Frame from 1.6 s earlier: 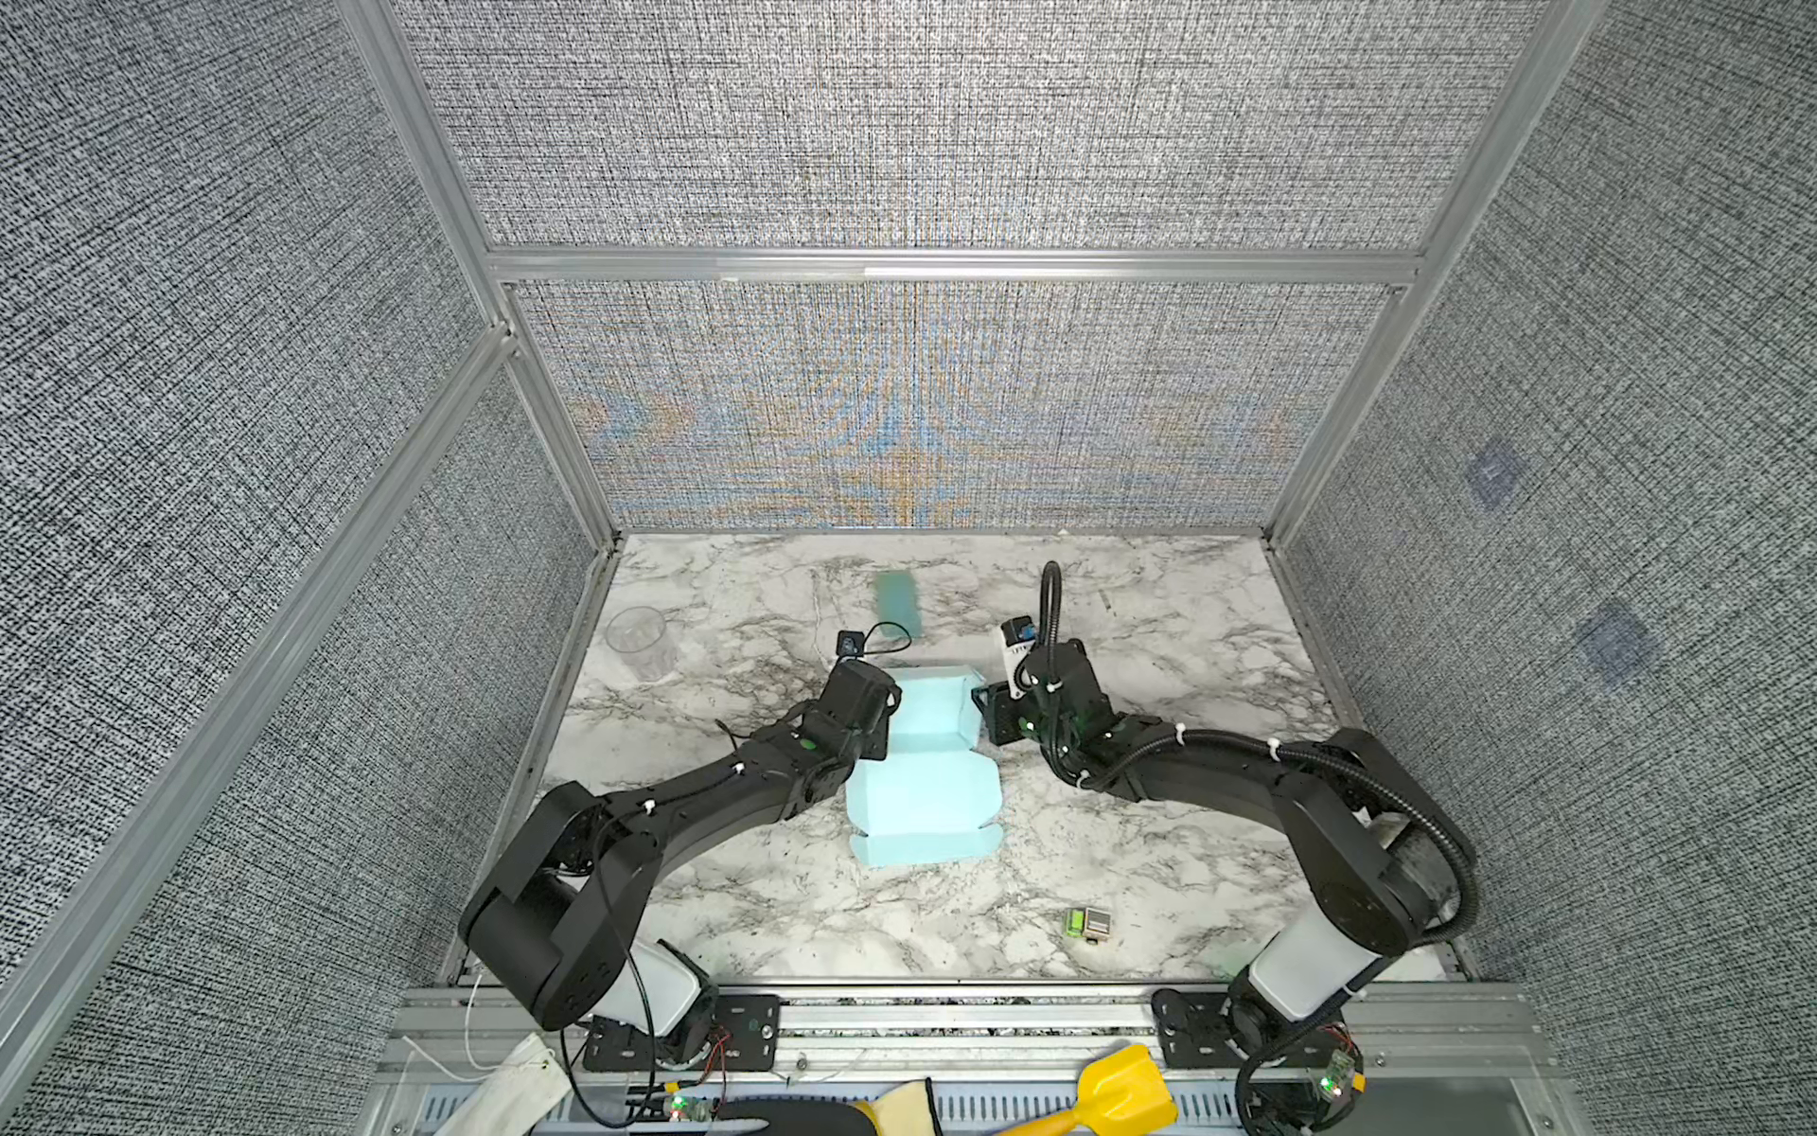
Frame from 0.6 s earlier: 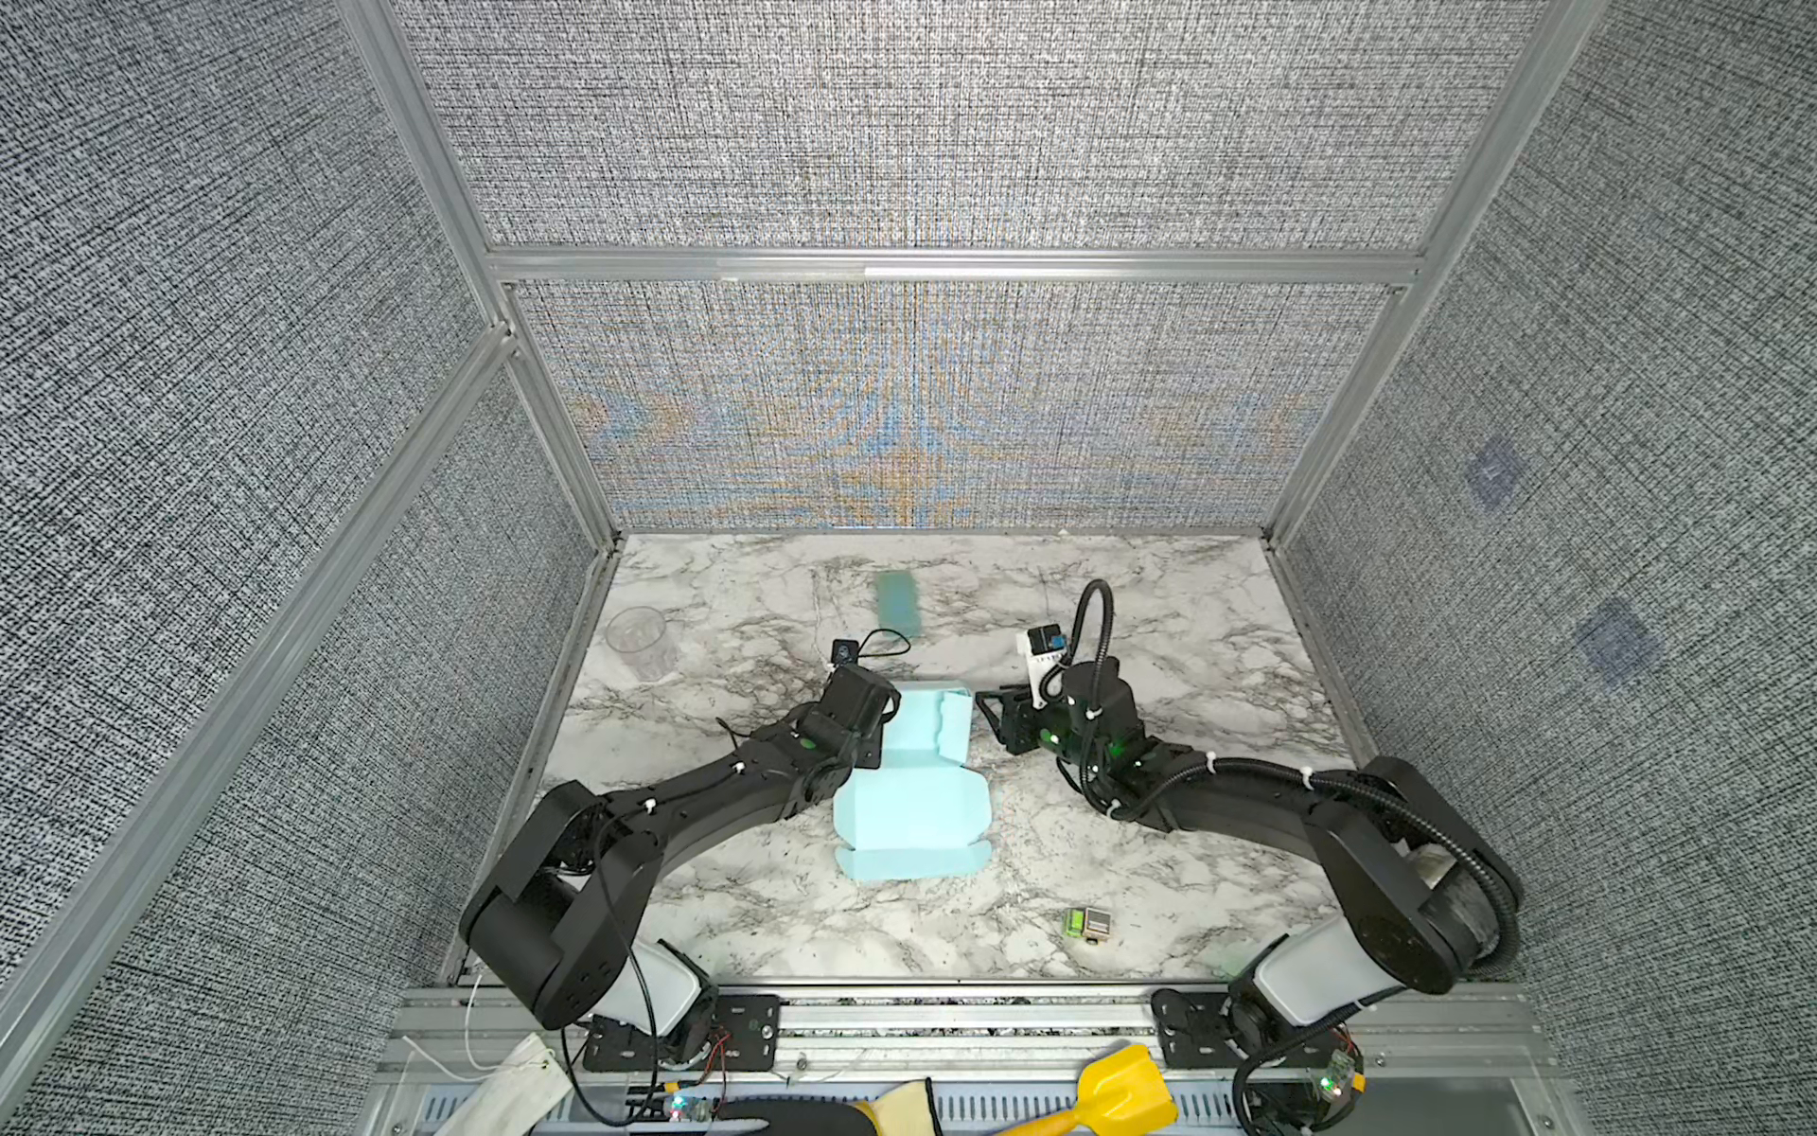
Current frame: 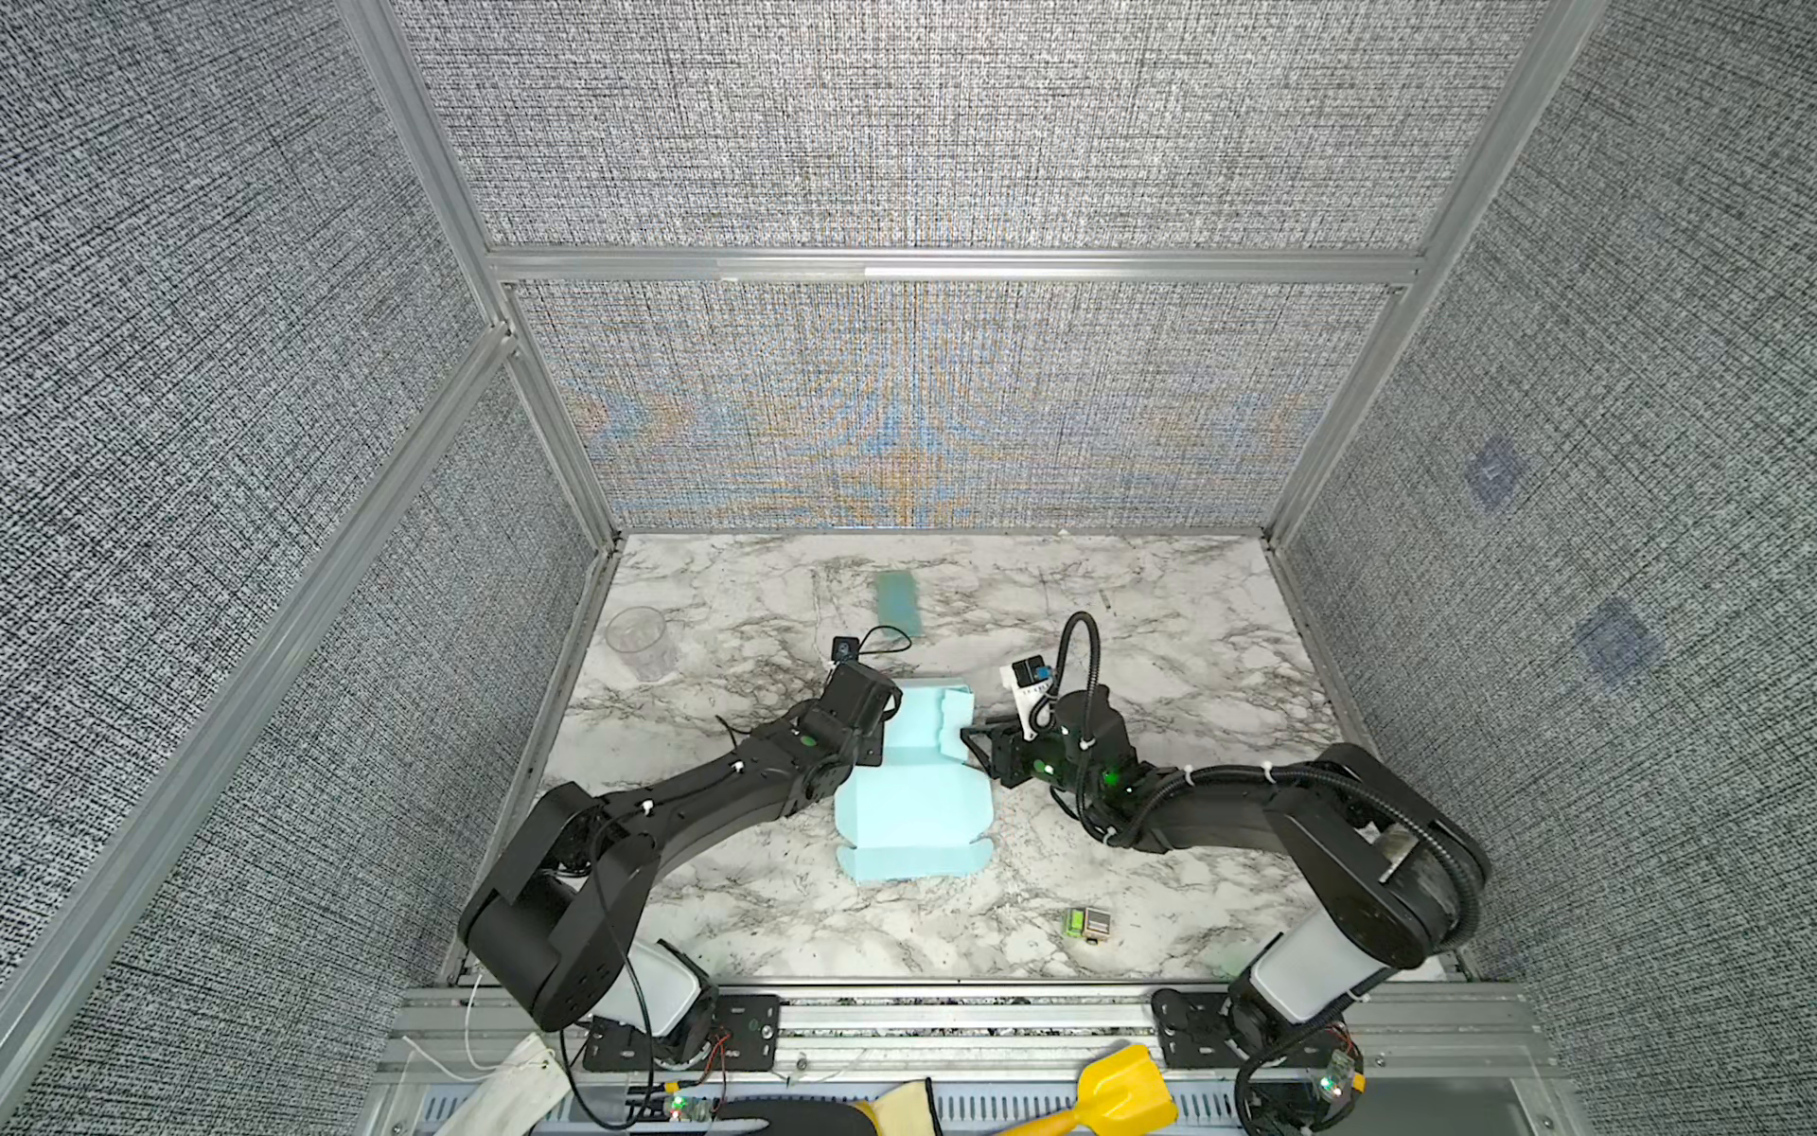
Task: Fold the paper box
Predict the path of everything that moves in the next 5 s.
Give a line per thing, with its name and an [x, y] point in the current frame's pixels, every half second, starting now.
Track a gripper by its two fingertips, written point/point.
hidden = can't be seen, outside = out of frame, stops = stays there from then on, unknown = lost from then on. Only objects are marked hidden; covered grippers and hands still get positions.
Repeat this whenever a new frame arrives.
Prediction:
light blue paper box: [914, 787] [917, 787] [921, 786] [929, 784] [938, 782] [945, 782] [951, 795] stops
robot's left gripper: [848, 719]/[852, 719] [853, 719]/[857, 720] [852, 723]/[856, 723] [853, 722]/[857, 722] [860, 724]/[864, 724] [871, 731]/[875, 731] [874, 740]/[879, 740] stops

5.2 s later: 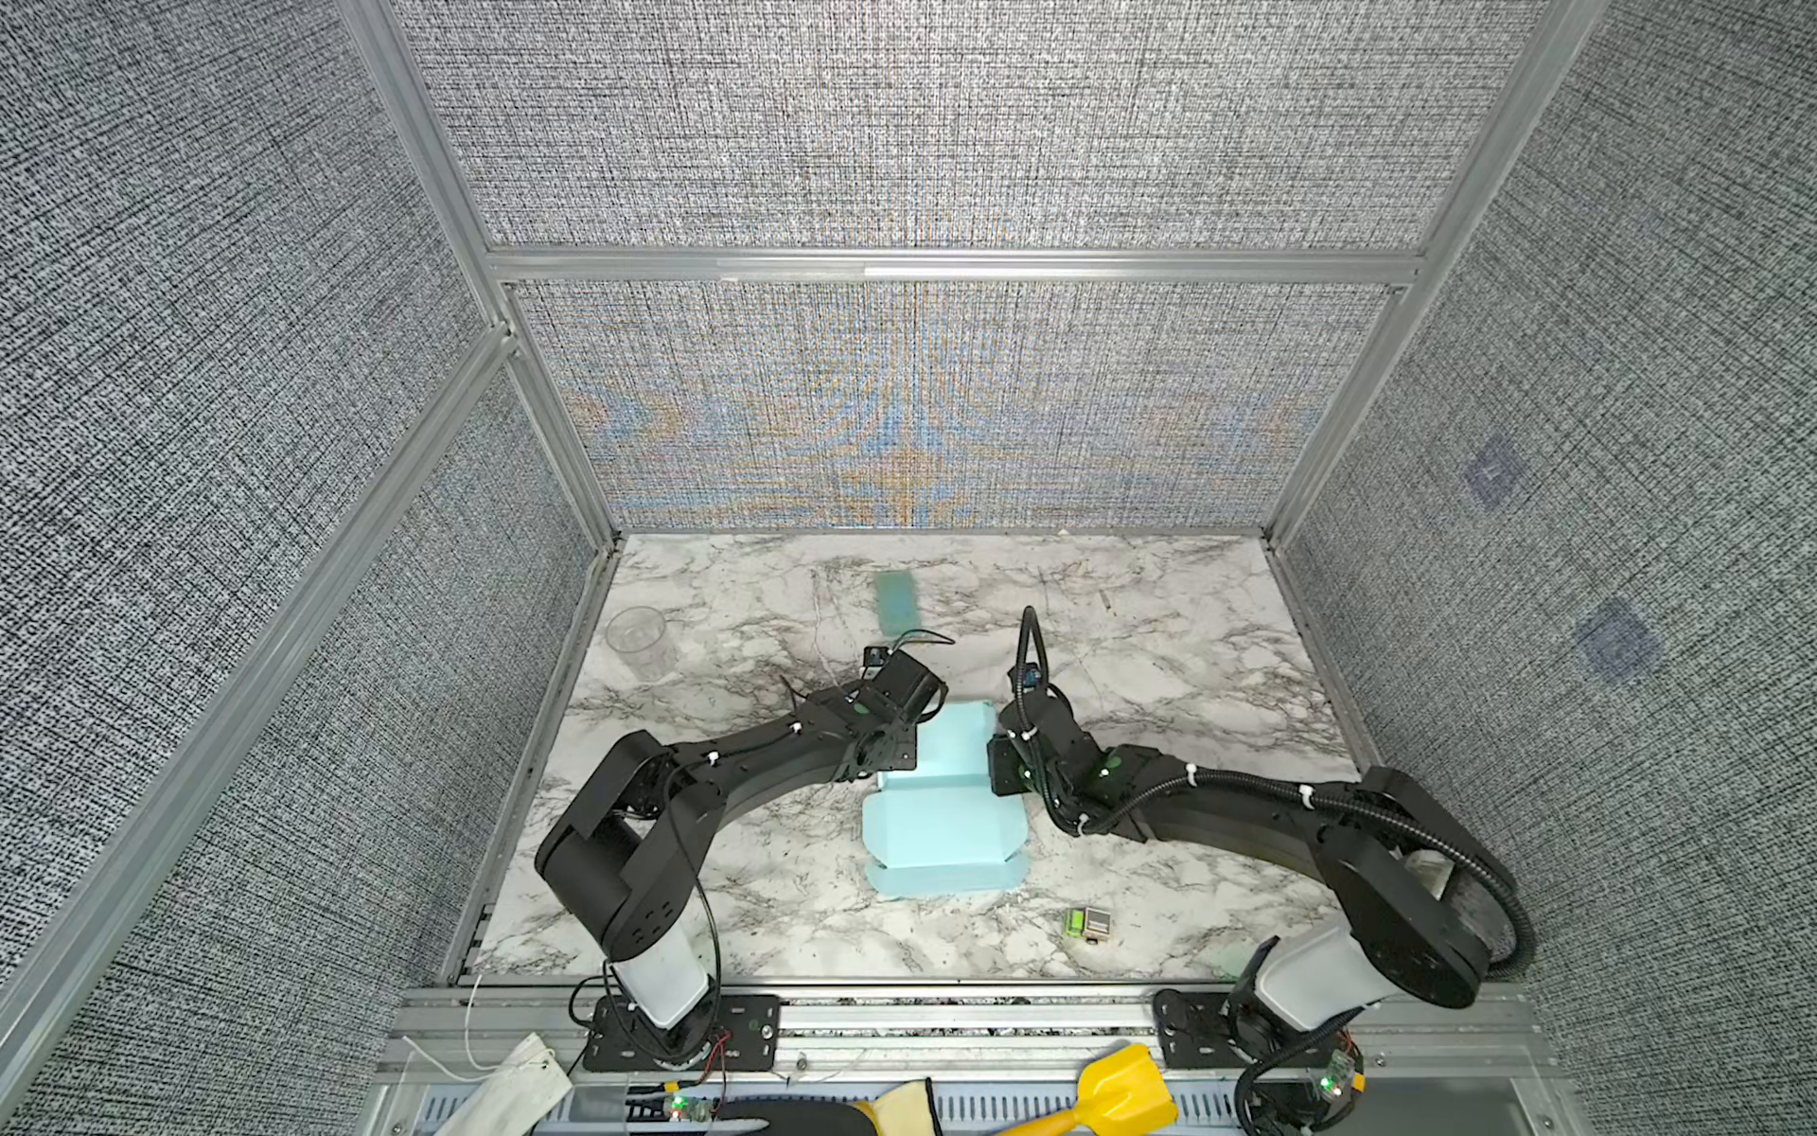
robot's left gripper: [878, 744]/[882, 744] [880, 742]/[884, 743] [879, 742]/[883, 743] [878, 742]/[882, 742] [874, 741]/[877, 741] [862, 736]/[897, 736] [838, 730]/[877, 726] [849, 725]/[881, 723] [857, 725]/[882, 725] stops

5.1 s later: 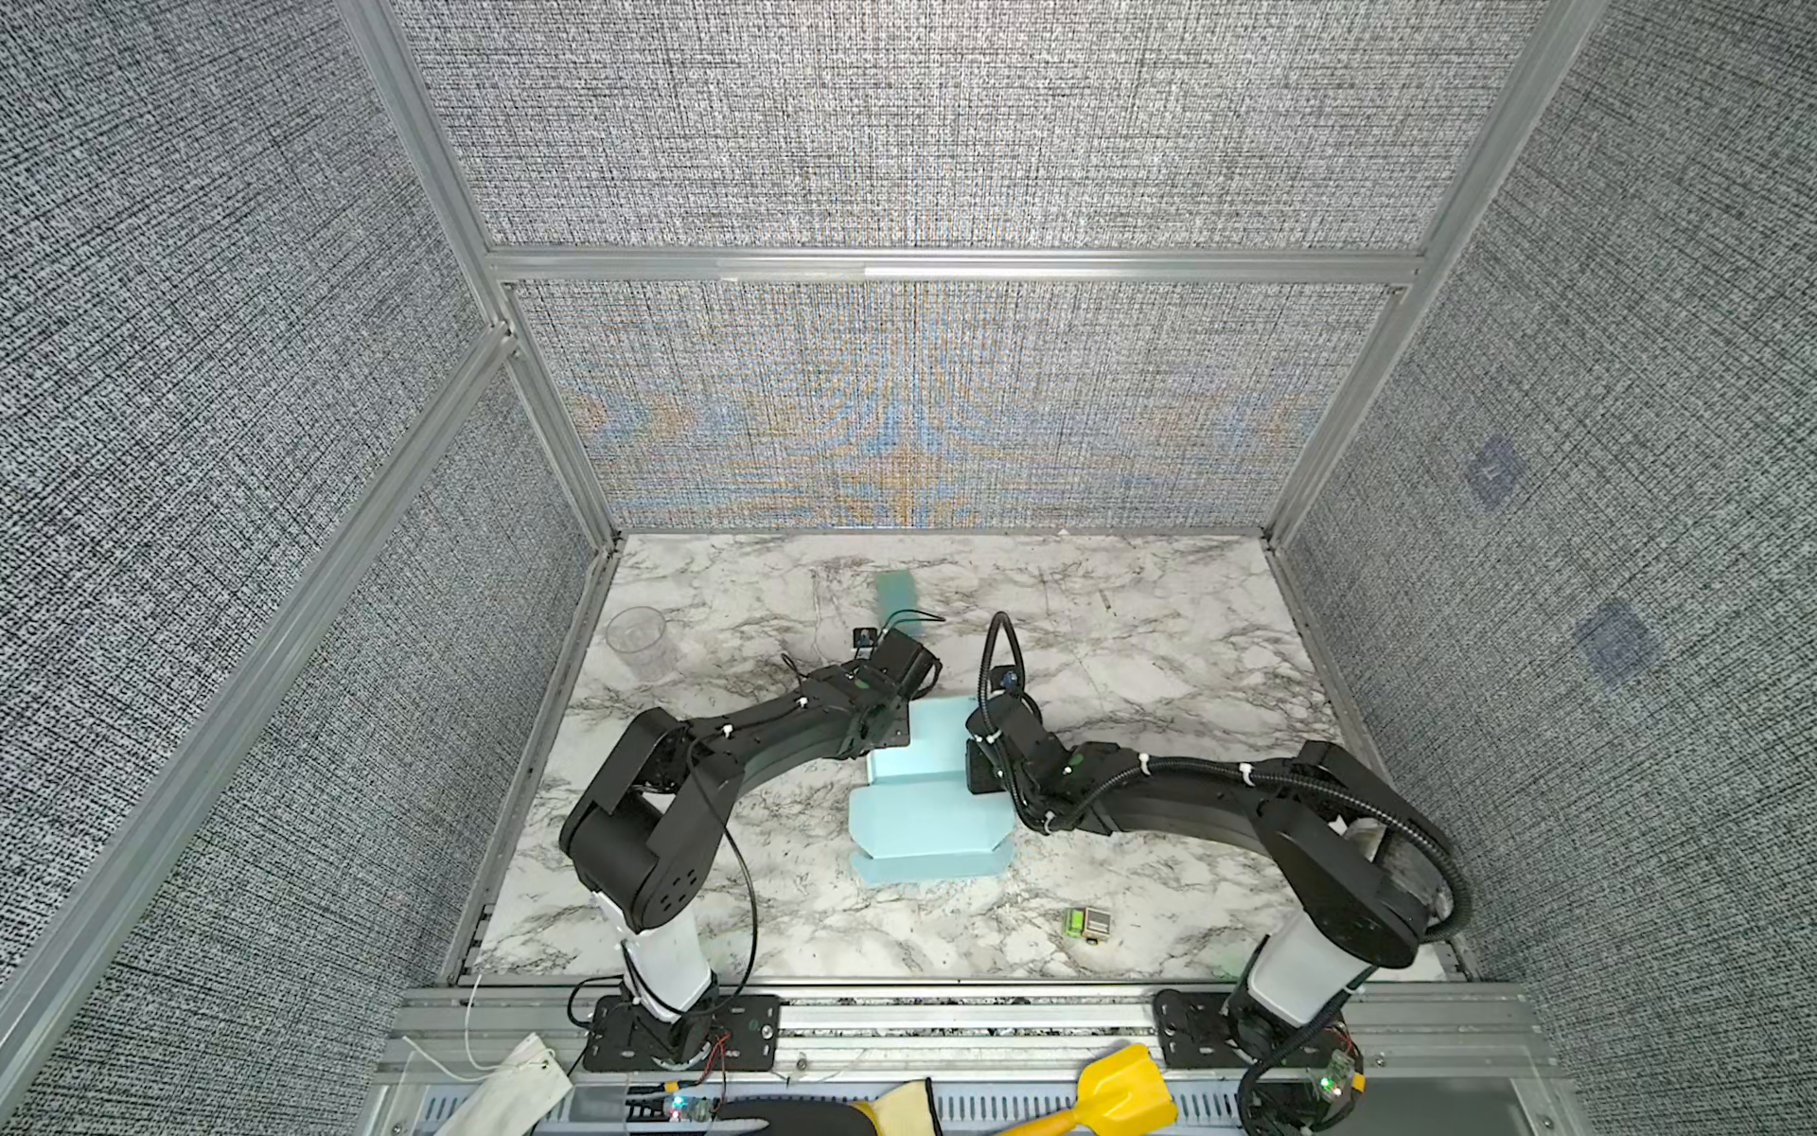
light blue paper box: [928, 792] [931, 792] [931, 783] [941, 789] [945, 780] [945, 784] [945, 784] [950, 777] [960, 760] [964, 742] [971, 730]
robot's left gripper: [864, 723]/[868, 723] [853, 708]/[889, 708] [850, 693]/[886, 696] [845, 674]/[881, 676] [854, 698]/[888, 700] [869, 713]/[901, 716] [884, 724]/[914, 731] [898, 729]/[924, 742] [902, 730]/[909, 734] stops
robot's right gripper: [983, 746]/[985, 746] [982, 744]/[984, 744] [973, 732]/[975, 732] [984, 759]/[986, 758] [977, 761]/[984, 758] [967, 742]/[988, 734] [982, 666]/[1017, 661] [1021, 700]/[1058, 700] [1020, 697]/[1057, 696] [1022, 692]/[1060, 691] [1038, 674]/[1078, 675]

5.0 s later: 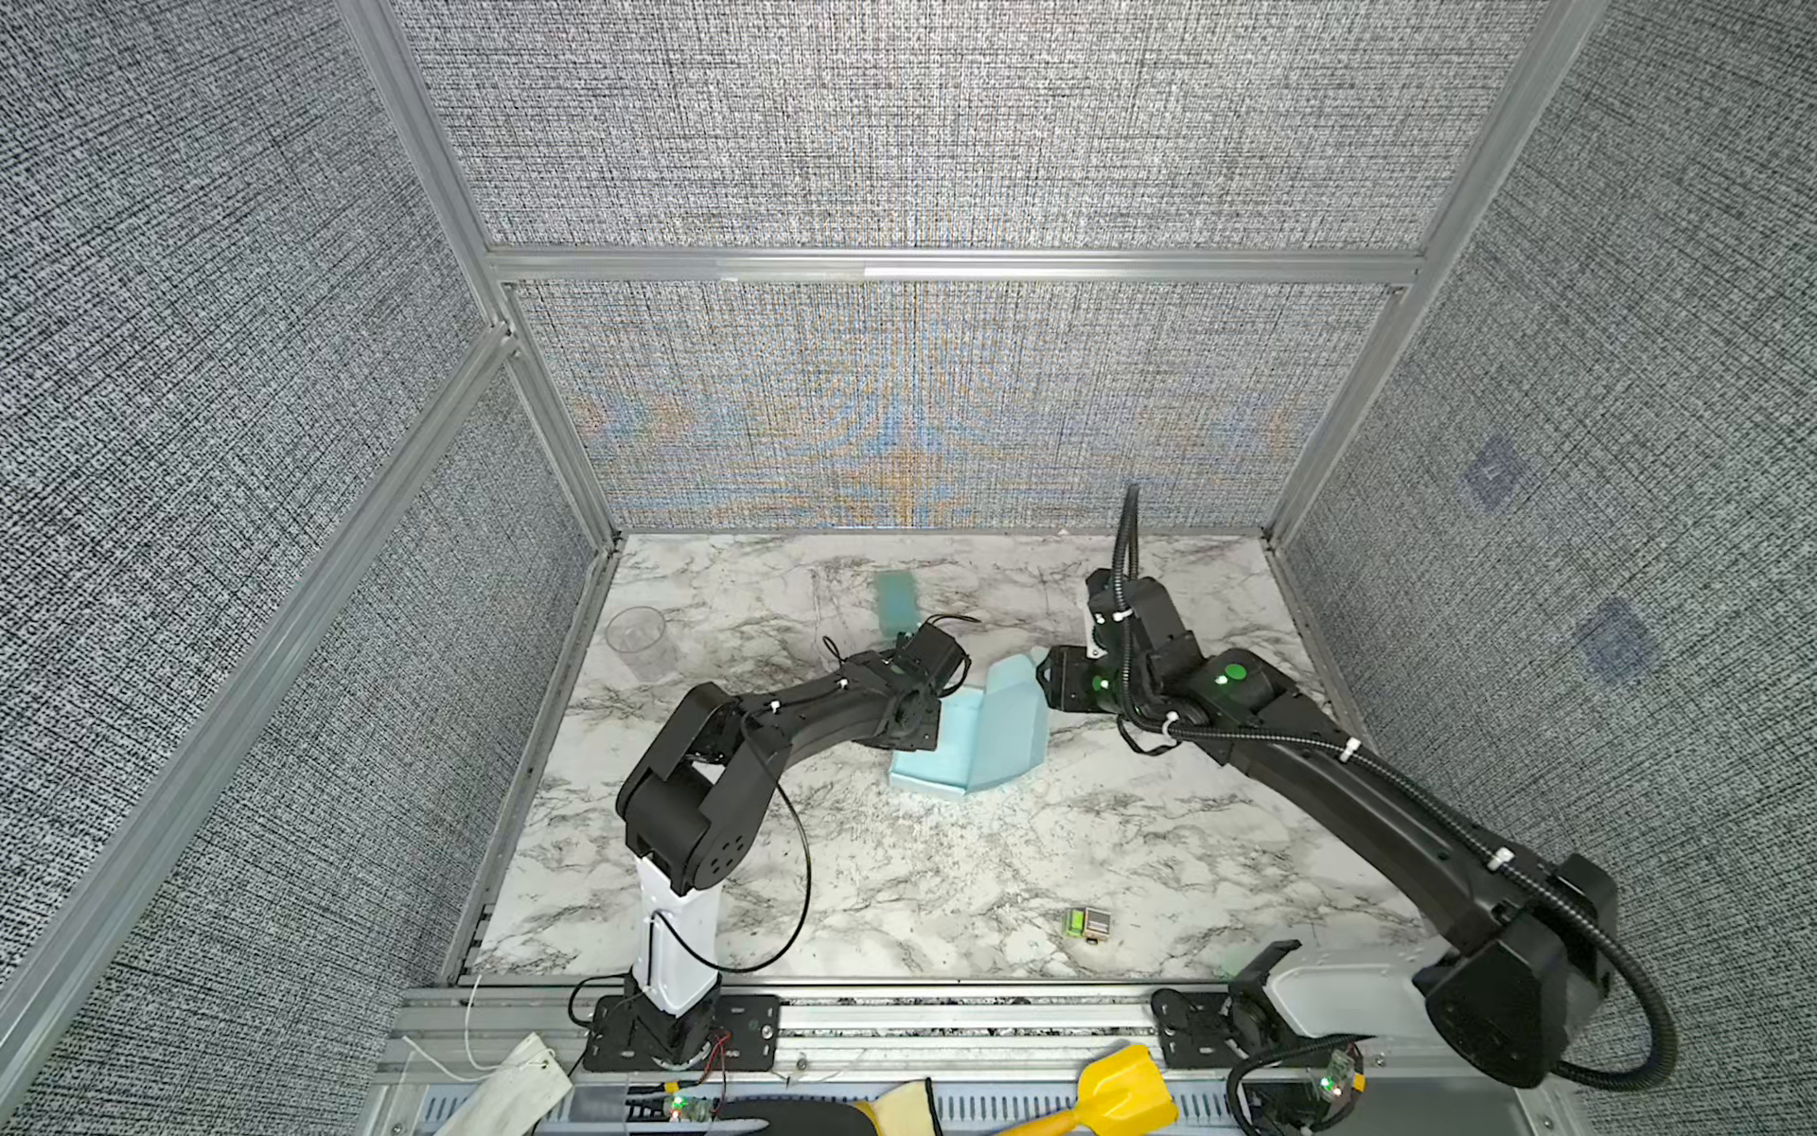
light blue paper box: [971, 730] [971, 727] [974, 713] [977, 707] [974, 703] [972, 698] [971, 693] [971, 688] [971, 682] [971, 676] [982, 663]
robot's left gripper: [898, 731]/[904, 732] [895, 736]/[907, 736] [871, 680]/[906, 683] [912, 628]/[943, 641] [939, 599]/[963, 619] [947, 621]/[963, 637] [948, 632]/[957, 640] [953, 632]/[960, 638] [950, 626]/[958, 631] stops
robot's right gripper: [1040, 672]/[1079, 673] [1025, 705]/[1053, 705] [1035, 686]/[1037, 686] [1034, 666]/[1035, 665] [1023, 655]/[1024, 655] [1019, 649]/[1020, 649] [1020, 648]/[1021, 648] [1018, 645]/[1019, 645] [1018, 642]/[1018, 642] [1017, 638]/[1018, 637] [1006, 636]/[1033, 625]

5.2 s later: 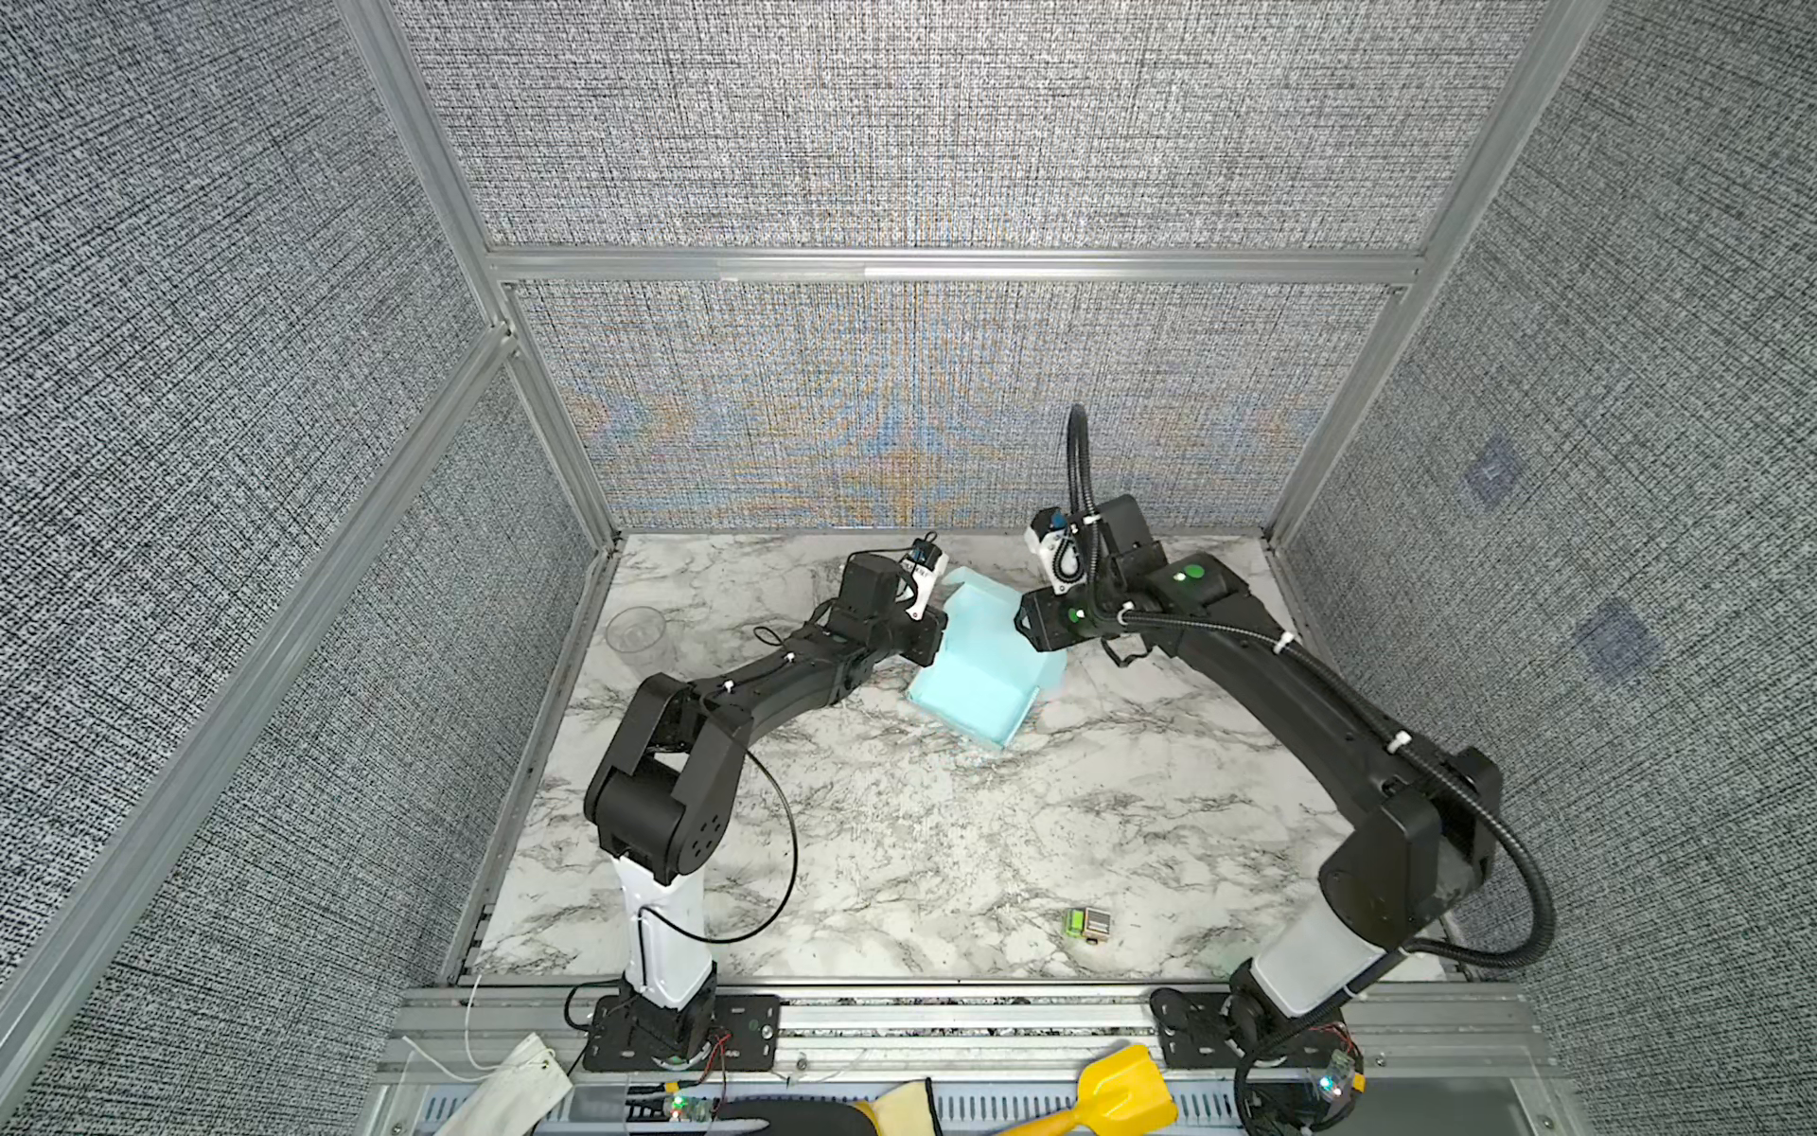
robot's left gripper: [943, 617]/[944, 617] [907, 633]/[908, 633] [907, 636]/[908, 636] [913, 634]/[915, 634] [915, 629]/[916, 629] [914, 633]/[915, 633] [913, 641]/[914, 641] [911, 648]/[912, 649] stops
robot's right gripper: [1019, 623]/[1054, 612] [1079, 741]/[1122, 739] [1077, 882]/[1132, 879] [1063, 906]/[1122, 912] [1058, 916]/[1115, 925] [1068, 922]/[1109, 928] [1059, 886]/[1092, 890] [1032, 737]/[1063, 738] [977, 702]/[1005, 702] [975, 722]/[1003, 722] [1004, 655]/[1056, 658]

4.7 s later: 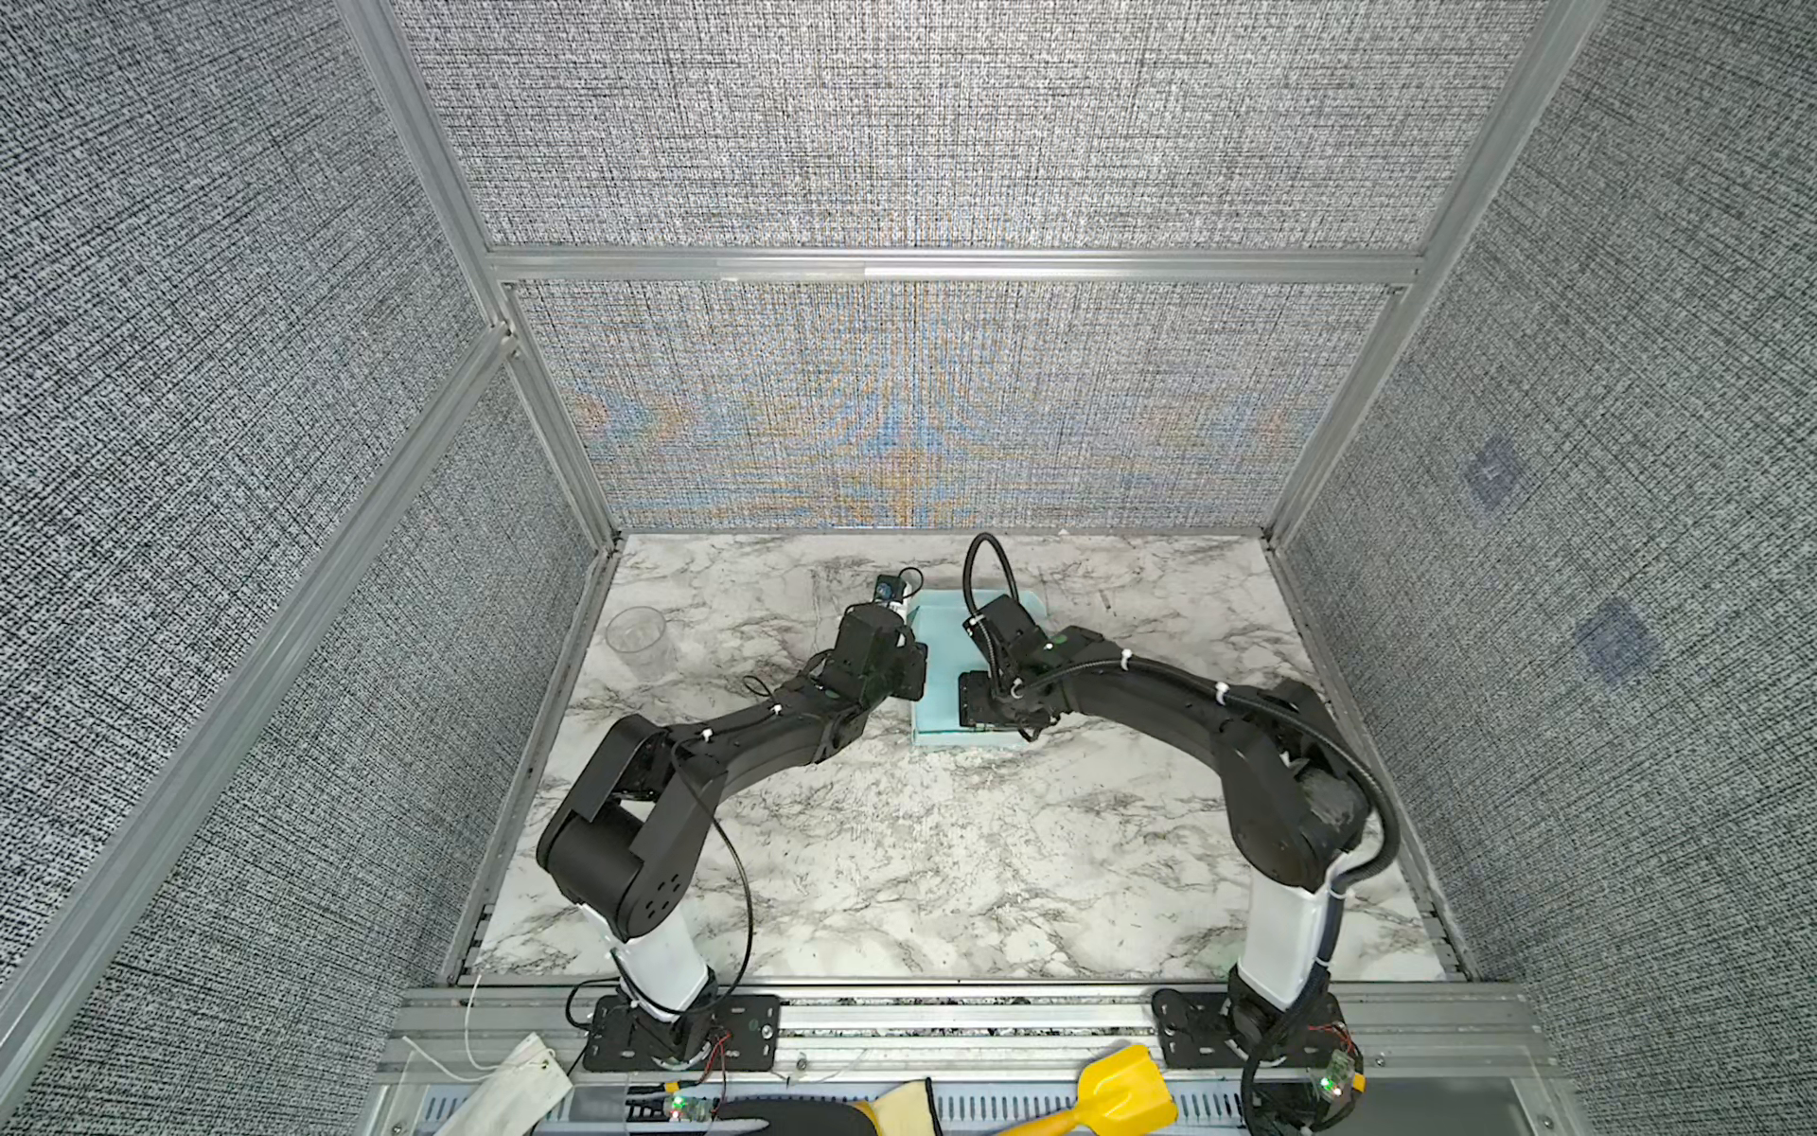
light blue paper box: [971, 670] [971, 674] [971, 676] [971, 676] [966, 681] [965, 684] [965, 682] [960, 690] [957, 697] [954, 704] [951, 713]
small green and grey packet: hidden hidden [988, 727] [988, 727] [963, 730] [931, 733] [931, 727] [929, 732] [926, 737] stops
robot's left gripper: [910, 646]/[911, 647] [906, 656]/[907, 657] [906, 656]/[907, 656] [908, 653]/[910, 653] [908, 654]/[909, 655] [908, 660]/[909, 660] [906, 657]/[907, 657] [906, 669]/[907, 669] [905, 676]/[906, 677] [900, 686]/[902, 686] [897, 698]/[900, 699]
robot's right gripper: [965, 709]/[1012, 710] [1031, 661]/[1077, 663] [1026, 652]/[1059, 645] [1021, 636]/[1029, 634] [1022, 646]/[1023, 646] [1027, 651]/[1028, 651] [1027, 649]/[1028, 649] [1021, 663]/[1022, 663] [1018, 665]/[1019, 665] [1015, 681]/[1016, 680] [1012, 694]/[1013, 694]

